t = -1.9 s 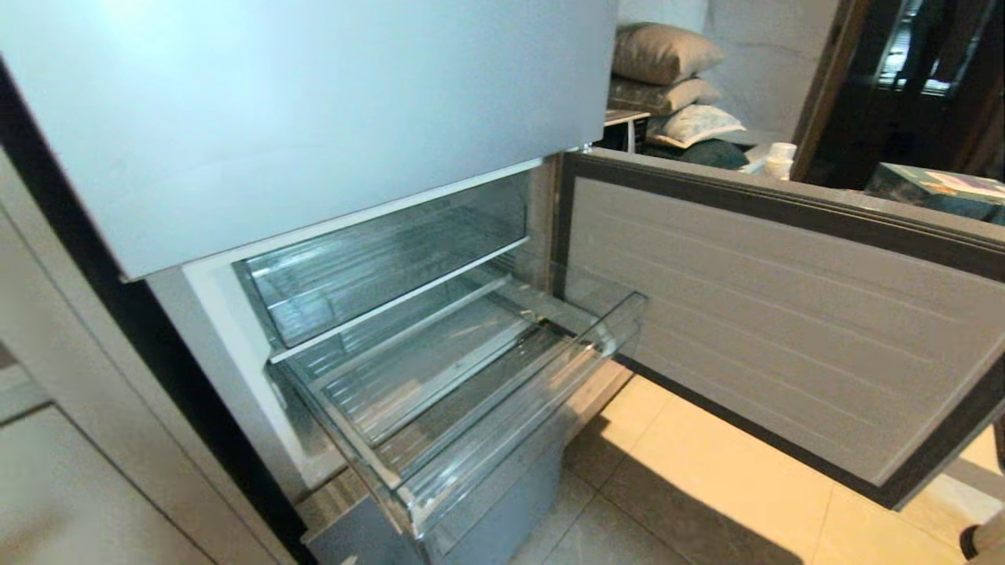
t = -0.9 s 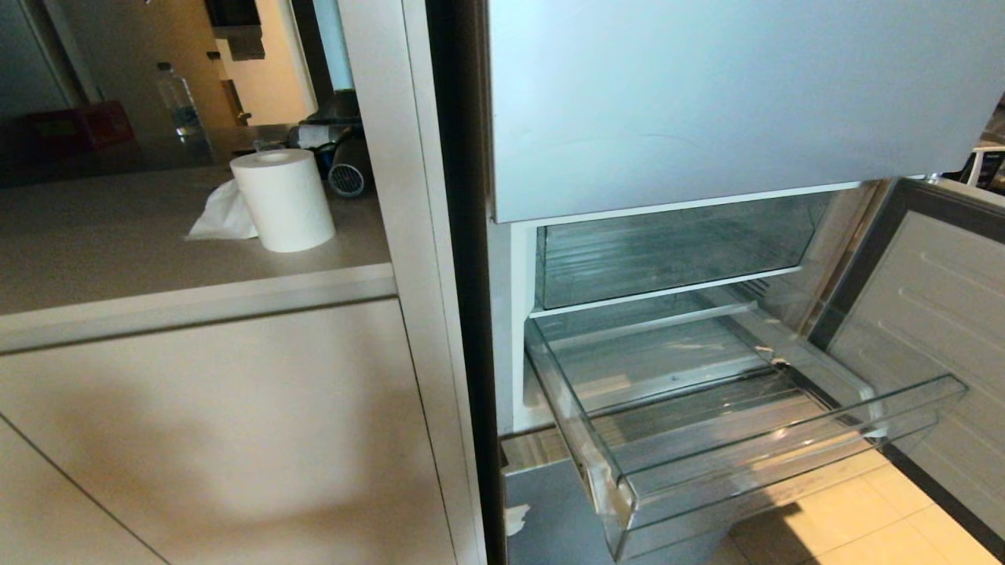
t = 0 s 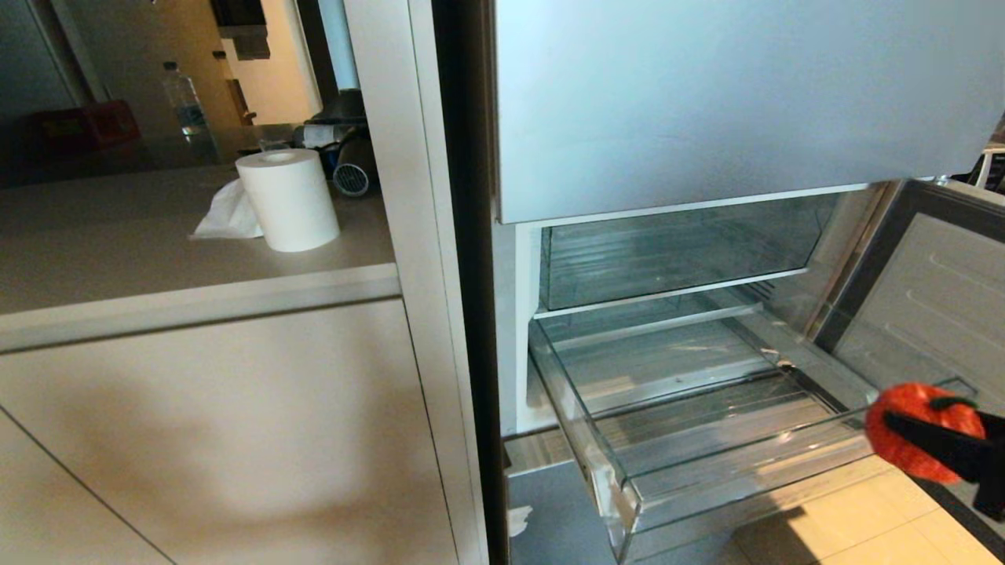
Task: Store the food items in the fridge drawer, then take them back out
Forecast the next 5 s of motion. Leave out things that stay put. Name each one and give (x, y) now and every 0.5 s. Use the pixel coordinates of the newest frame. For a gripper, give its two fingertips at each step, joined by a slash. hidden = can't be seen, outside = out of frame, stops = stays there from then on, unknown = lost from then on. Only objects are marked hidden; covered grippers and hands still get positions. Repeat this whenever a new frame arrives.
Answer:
small orange pumpkin: (925, 432) (809, 370) (749, 356) (735, 400) (744, 405) (744, 405) (744, 405) (744, 405) (656, 383) (546, 375) (474, 372)
clear plastic fridge drawer: (714, 411) (714, 411) (714, 411) (714, 411) (714, 411) (714, 411) (714, 411) (714, 411) (625, 397) (501, 395) (417, 395)
robot's right gripper: (882, 406)/(933, 401) (776, 350)/(817, 349) (720, 341)/(756, 341) (699, 340)/(748, 340) (757, 320)/(785, 319) (962, 440)/(963, 439) outside outside outside outside outside

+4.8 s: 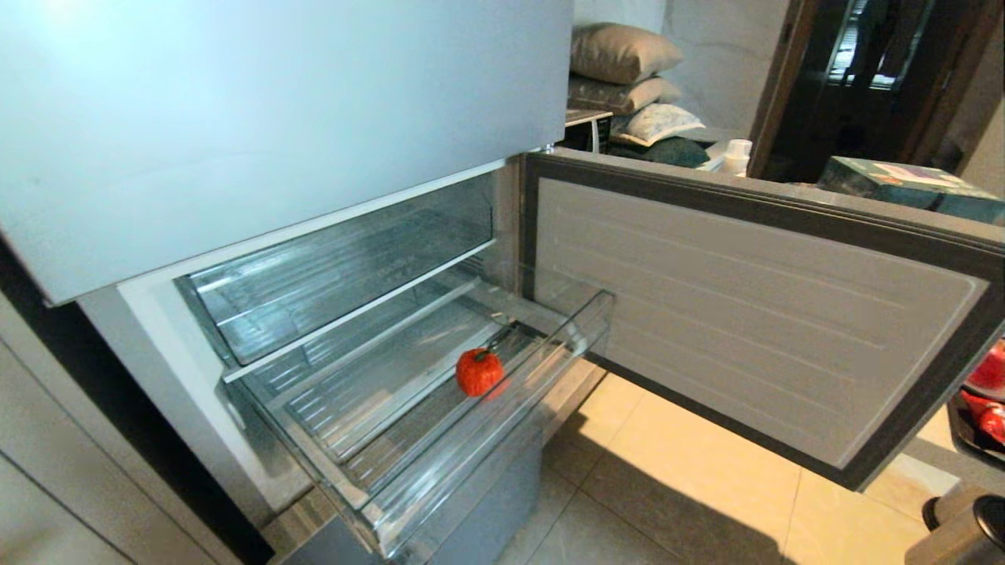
robot's right gripper: outside outside outside outside outside outside outside (984, 319)/outside (961, 318)/outside (949, 326)/outside (940, 334)/(998, 350)

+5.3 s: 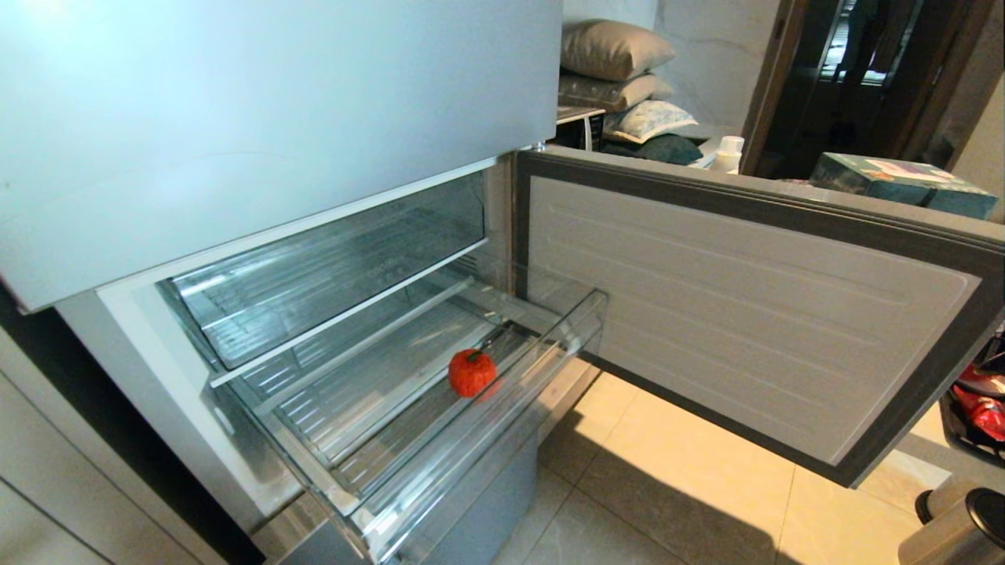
small orange pumpkin: (473, 372) (473, 372) (473, 372) (473, 372) (473, 372) (473, 372) (533, 373) (611, 378) (711, 399) (738, 408) (738, 408)
red apple: (981, 367) (1002, 337) hidden hidden (978, 563) hidden hidden hidden hidden (982, 534) (889, 414)
clear plastic fridge drawer: (415, 395) (415, 395) (415, 395) (415, 395) (415, 395) (415, 395) (486, 394) (575, 395) (681, 408) (710, 414) (710, 414)
robot's right gripper: (943, 336)/(987, 348) (975, 303)/outside outside outside outside outside outside outside outside (989, 554)/outside (833, 391)/(883, 373)

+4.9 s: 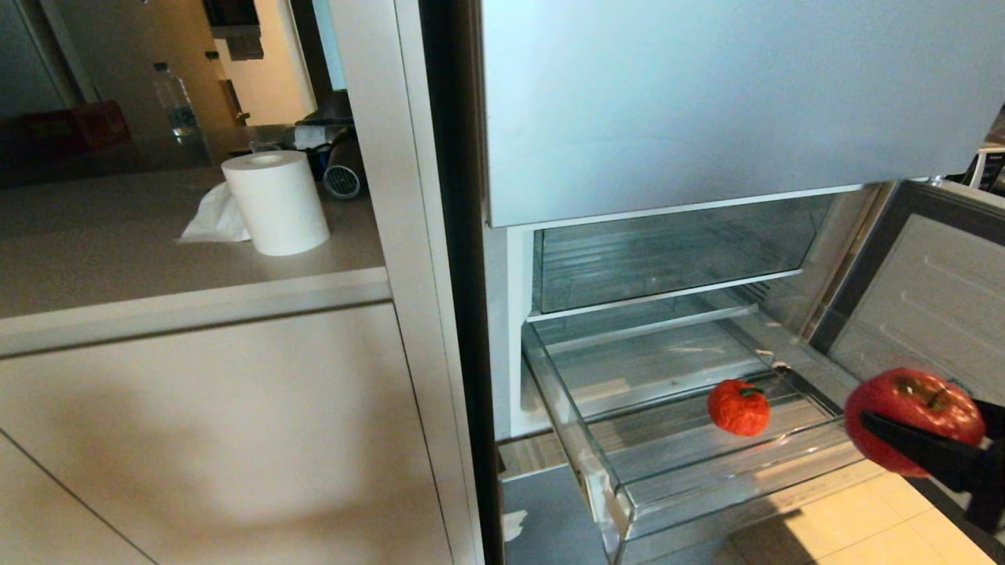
small orange pumpkin: (738, 408) (738, 408) (738, 408) (741, 408) (744, 408) (744, 408) (744, 408) (744, 408) (726, 390) (668, 333) (647, 311)
red apple: (914, 422) (752, 374) (698, 383) (696, 394) (693, 405) (693, 408) (693, 408) (693, 408) (683, 394) (630, 332) (604, 305)
clear plastic fridge drawer: (710, 414) (710, 414) (710, 414) (710, 414) (710, 414) (710, 414) (710, 414) (710, 414) (691, 398) (655, 343) (642, 322)
robot's right gripper: (858, 408)/(911, 389) (705, 358)/(746, 348) (662, 362)/(708, 354) (680, 331)/(737, 322) (862, 427)/(879, 423) (905, 505)/(906, 505) (898, 521)/(899, 521) (837, 505)/(839, 505) (766, 470)/(767, 470) (680, 360)/(681, 360) (717, 370)/(718, 371)

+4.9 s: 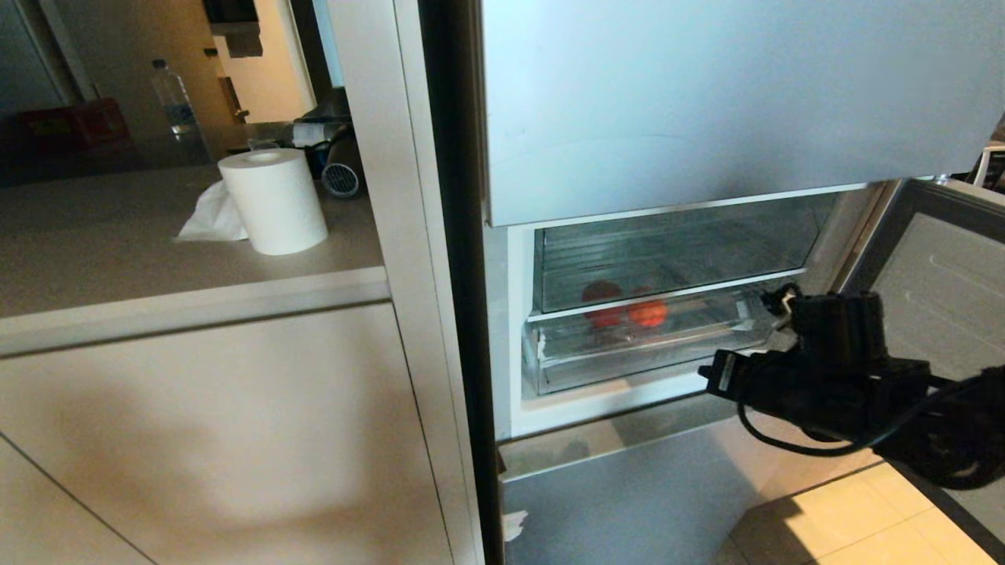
small orange pumpkin: (647, 311) (646, 311) (645, 311) (645, 311) (645, 311) (645, 311) (644, 305) (634, 283) (628, 271) stops
red apple: (603, 304) (606, 306) (607, 308) (607, 308) (606, 308) (606, 308) (605, 302) (598, 282) (595, 270) stops
clear plastic fridge drawer: (642, 322) (642, 322) (642, 322) (642, 322) (642, 322) (642, 322) (641, 316) (633, 290) (628, 277) stops
robot's right gripper: (696, 365)/(698, 366) (846, 431)/(848, 431) outside outside outside outside stops

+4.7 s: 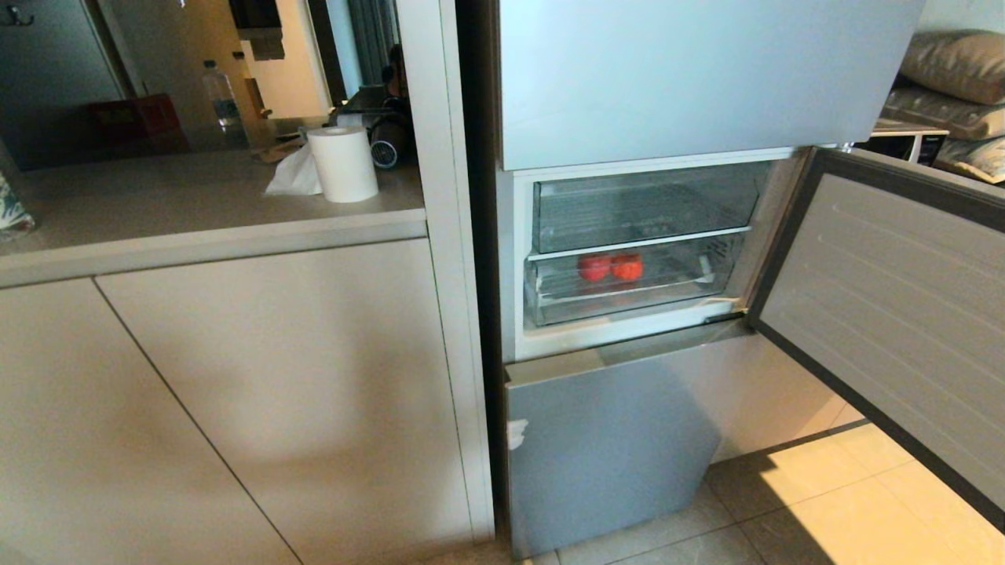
small orange pumpkin: (627, 267) (627, 267) (627, 267) (627, 267) (627, 267) (627, 267) (606, 265) (539, 261) (512, 262) stops
red apple: (594, 265) (594, 265) (594, 265) (594, 265) (594, 265) (594, 265) (573, 264) (508, 263) (480, 265) stops
clear plastic fridge drawer: (625, 272) (625, 272) (625, 272) (625, 272) (625, 272) (625, 272) (603, 271) (533, 269) (504, 270) stops

